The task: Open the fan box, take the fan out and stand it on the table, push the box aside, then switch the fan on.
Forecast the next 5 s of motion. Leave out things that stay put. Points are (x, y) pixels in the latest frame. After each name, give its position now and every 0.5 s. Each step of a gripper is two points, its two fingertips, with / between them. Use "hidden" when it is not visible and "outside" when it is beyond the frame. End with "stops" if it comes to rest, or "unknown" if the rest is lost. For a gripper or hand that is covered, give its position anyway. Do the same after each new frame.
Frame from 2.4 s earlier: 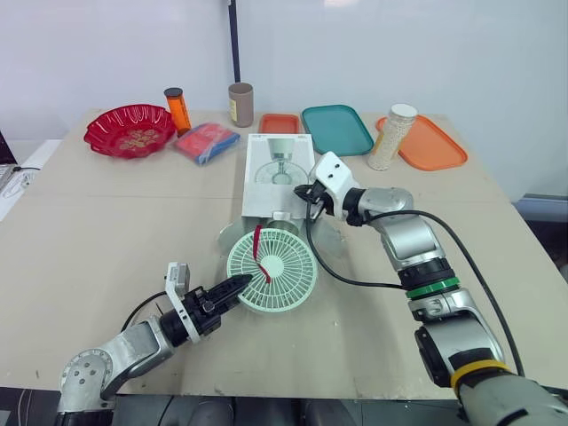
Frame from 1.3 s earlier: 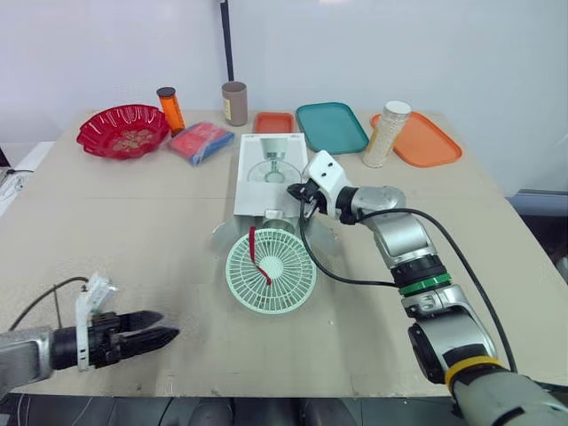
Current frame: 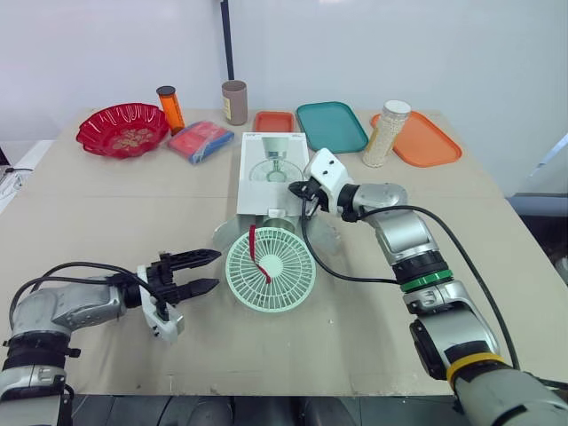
mint green desk fan: (273, 259) (273, 259) (273, 259) (279, 258) (279, 254) (275, 261) (263, 265) (253, 267) (238, 261) (204, 227) (144, 203)
left gripper: (222, 253)/(219, 281) (244, 253)/(240, 276) (253, 257)/(247, 276) (258, 264)/(251, 279) (258, 258)/(251, 275) (252, 264)/(246, 282) (236, 262)/(230, 293) (224, 256)/(222, 292) (206, 242)/(213, 280) (157, 212)/(184, 244) (94, 195)/(130, 220)
right gripper: (288, 186)/(291, 189) (291, 186)/(294, 189) (292, 186)/(295, 189) (294, 190)/(295, 193) (328, 198)/(319, 244) (335, 219)/(332, 266) (330, 224)/(327, 271) (321, 226)/(319, 272) (312, 226)/(312, 272) (303, 226)/(305, 272) (295, 226)/(297, 271)

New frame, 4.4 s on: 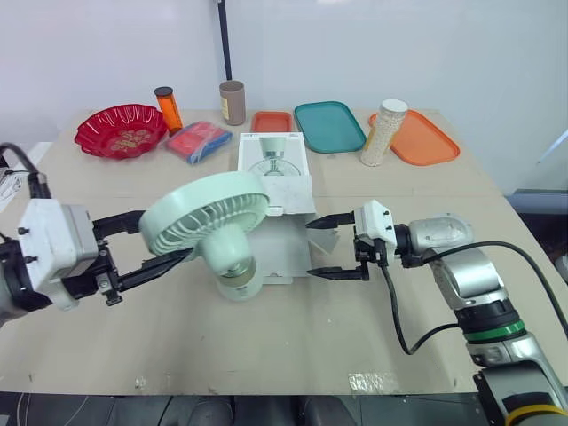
mint green desk fan: (216, 232) (159, 207) (86, 187) stops
left gripper: (169, 215)/(193, 248) (108, 199)/(144, 225) (37, 178)/(73, 201) (35, 179)/(68, 200) (41, 172)/(87, 204) (21, 108)/(77, 147) (38, 94)/(96, 137) (174, 250)/(203, 280) (184, 258)/(209, 288) (191, 260)/(216, 289) (193, 264)/(220, 293)
right gripper: (305, 225)/(306, 272) (296, 226)/(298, 272) (291, 223)/(294, 269) (291, 223)/(293, 268) (292, 224)/(292, 269) (290, 220)/(290, 266) (288, 214)/(287, 260) (299, 202)/(287, 243) (334, 201)/(310, 226) (312, 201)/(298, 217) (308, 206)/(305, 212)

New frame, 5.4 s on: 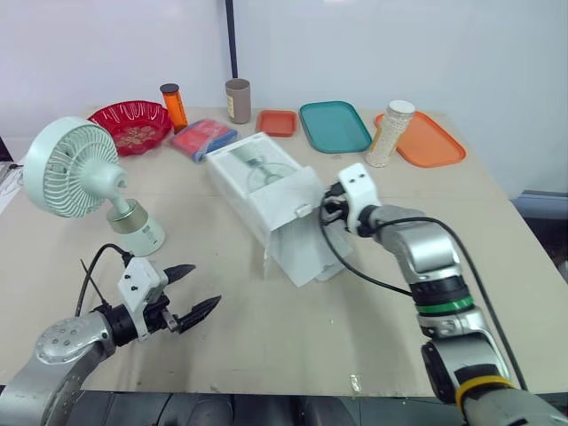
white cardboard fan box: (277, 204) (374, 214) (425, 227) stops
left gripper: (196, 266)/(222, 296) (206, 254)/(227, 285) (214, 250)/(232, 280) (216, 255)/(232, 286) (218, 250)/(235, 283) (195, 257)/(222, 291) (127, 256)/(169, 283) (35, 247)/(94, 261) (31, 216)/(86, 235) (27, 185)/(78, 209) (42, 183)/(80, 200)
right gripper: (321, 203)/(320, 209) (416, 236)/(414, 239) (465, 250)/(460, 256) (473, 226)/(453, 243) (402, 192)/(374, 227) (330, 193)/(309, 228) (293, 197)/(278, 230) (279, 196)/(266, 230) (282, 200)/(269, 233) (286, 203)/(272, 236) (291, 204)/(275, 237)

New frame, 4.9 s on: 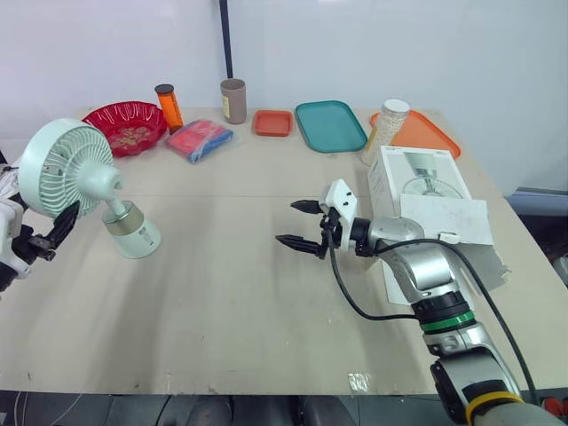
mint green desk fan: (84, 185) (88, 185) (103, 179) (171, 160) (202, 157) (212, 161) (218, 163) (218, 164) (218, 168) (217, 169) (248, 171)
left gripper: (41, 183)/(80, 201) (49, 185)/(82, 198) (65, 181)/(96, 189) (138, 163)/(166, 171) (172, 158)/(197, 167) (183, 160)/(208, 170) (190, 161)/(214, 170) (191, 161)/(215, 170) (189, 156)/(220, 174) (164, 143)/(206, 165) (101, 166)/(131, 178)
right gripper: (290, 204)/(275, 237) (292, 206)/(277, 239) (290, 204)/(274, 236) (270, 181)/(248, 209) (252, 174)/(226, 197) (242, 174)/(215, 194) (239, 175)/(218, 190) (238, 178)/(227, 185) (236, 182)/(228, 187) (235, 183)/(227, 187) (262, 185)/(257, 192)

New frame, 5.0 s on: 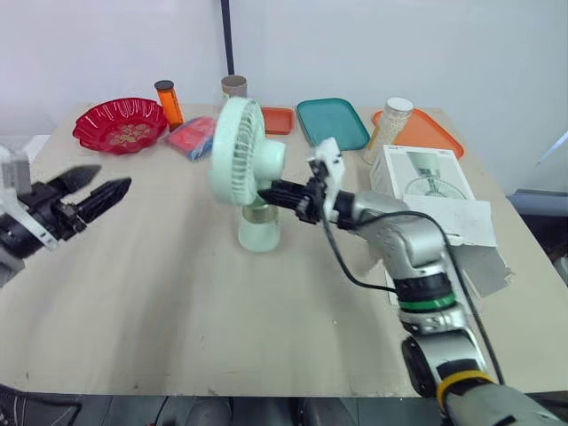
mint green desk fan: (248, 171) (260, 232) (258, 234) (255, 237) (253, 240) (253, 240) (254, 240) (253, 240) (254, 240) (263, 224) (256, 191)
left gripper: (101, 166)/(131, 178) (196, 247)/(200, 249) (214, 254)/(217, 257) (231, 262)/(233, 265) (248, 269)/(250, 272) (250, 270)/(251, 274) (251, 271)/(252, 274) (251, 271)/(252, 274) (243, 267)/(244, 271) (202, 259)/(211, 270) (175, 254)/(197, 274)
right gripper: (262, 185)/(257, 192) (271, 243)/(269, 250) (269, 245)/(267, 252) (267, 247)/(265, 254) (264, 249)/(263, 256) (265, 249)/(263, 256) (265, 249)/(264, 256) (265, 249)/(263, 256) (265, 249)/(264, 256) (274, 236)/(271, 242) (269, 205)/(265, 212)

